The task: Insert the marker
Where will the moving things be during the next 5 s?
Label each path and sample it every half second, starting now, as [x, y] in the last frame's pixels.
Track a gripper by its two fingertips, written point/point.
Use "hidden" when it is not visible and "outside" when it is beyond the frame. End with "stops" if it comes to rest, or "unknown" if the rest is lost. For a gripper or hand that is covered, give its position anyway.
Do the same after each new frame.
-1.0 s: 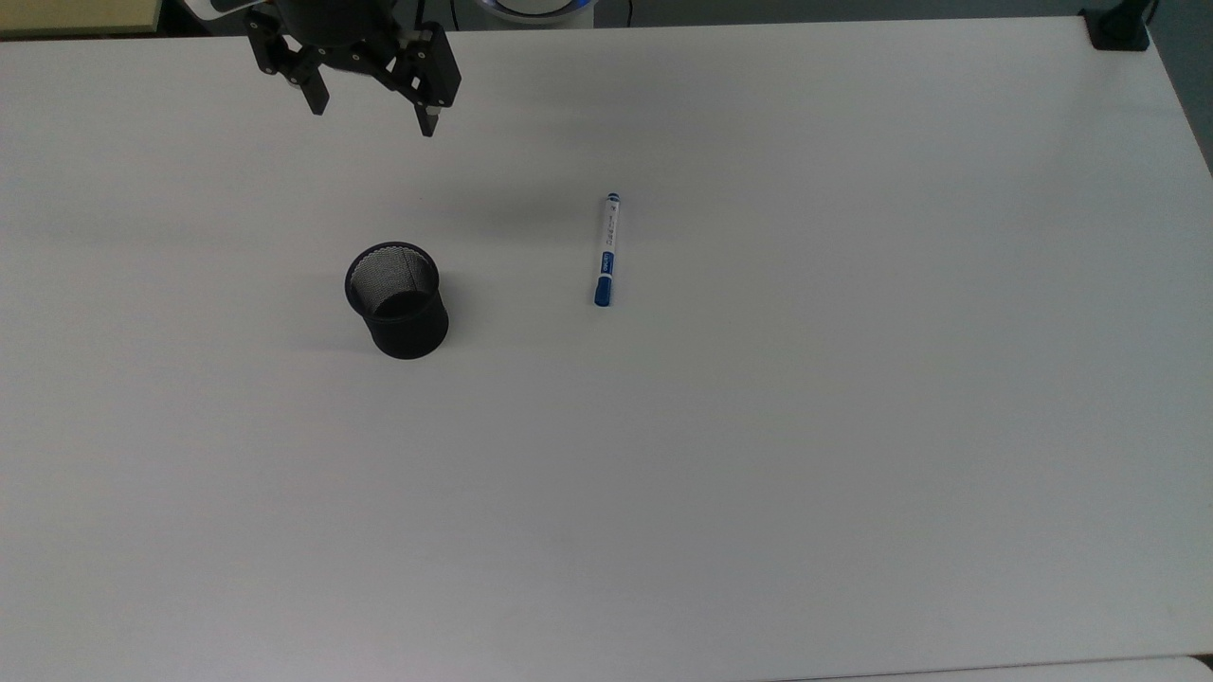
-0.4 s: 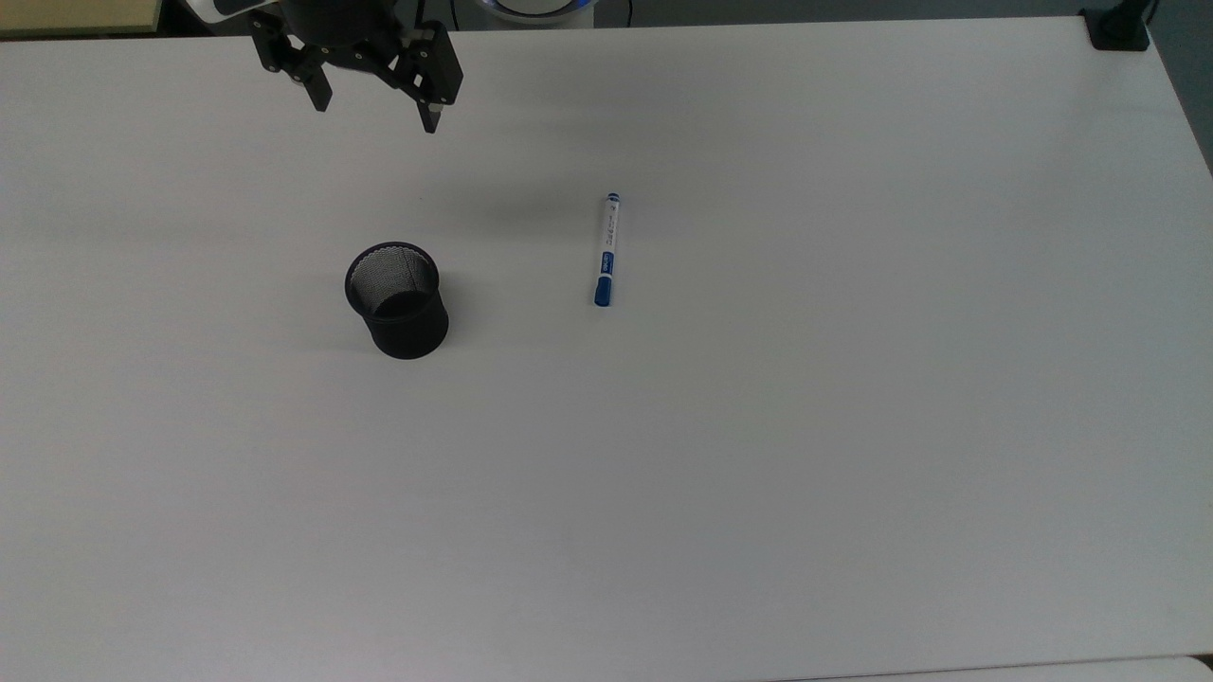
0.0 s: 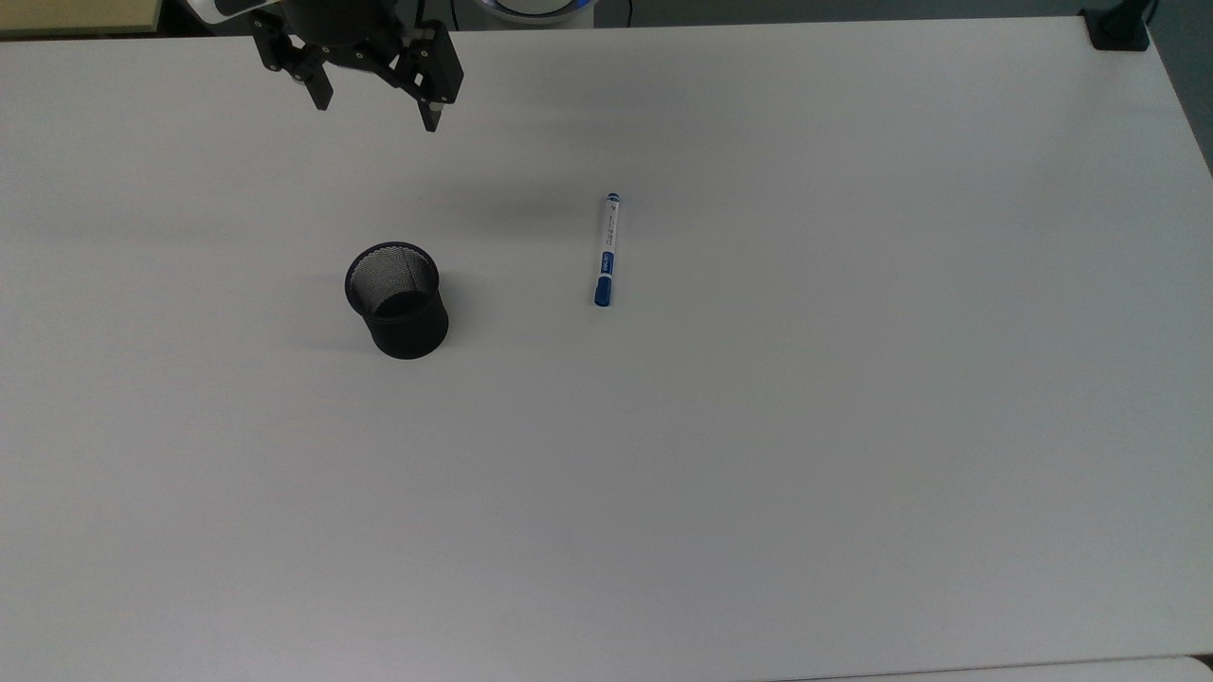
blue and white marker: [608, 250] [608, 250] [608, 250] [608, 250] [608, 250] [608, 250] [608, 250] [608, 250] [608, 250] [608, 250] [552, 231]
gripper: [331, 106]/[428, 123] [339, 108]/[434, 123] [339, 108]/[435, 122] [340, 110]/[437, 121] [359, 121]/[454, 130] [423, 156]/[514, 159] [520, 232]/[596, 229] [569, 272]/[621, 271] [586, 281]/[617, 281] [596, 282]/[609, 282] [556, 267]/[571, 268]

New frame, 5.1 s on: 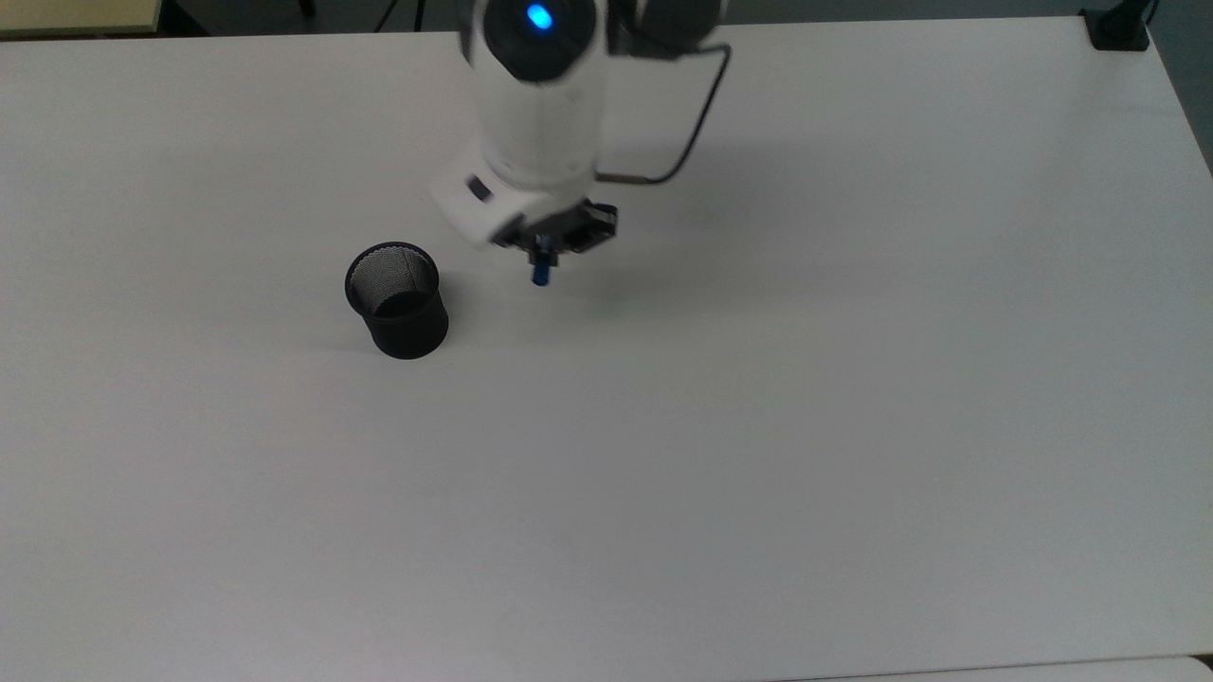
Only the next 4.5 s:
blue and white marker: [546, 229] [403, 204] [324, 249] [354, 306] [370, 310] [392, 303] stops
gripper: [542, 260]/[558, 261] [375, 227]/[392, 230] [297, 269]/[313, 274] [329, 329]/[344, 334] [343, 332]/[359, 337] [333, 300]/[395, 321] [349, 225]/[438, 248] [398, 135]/[495, 151] [394, 97]/[493, 112] [377, 85]/[475, 101]

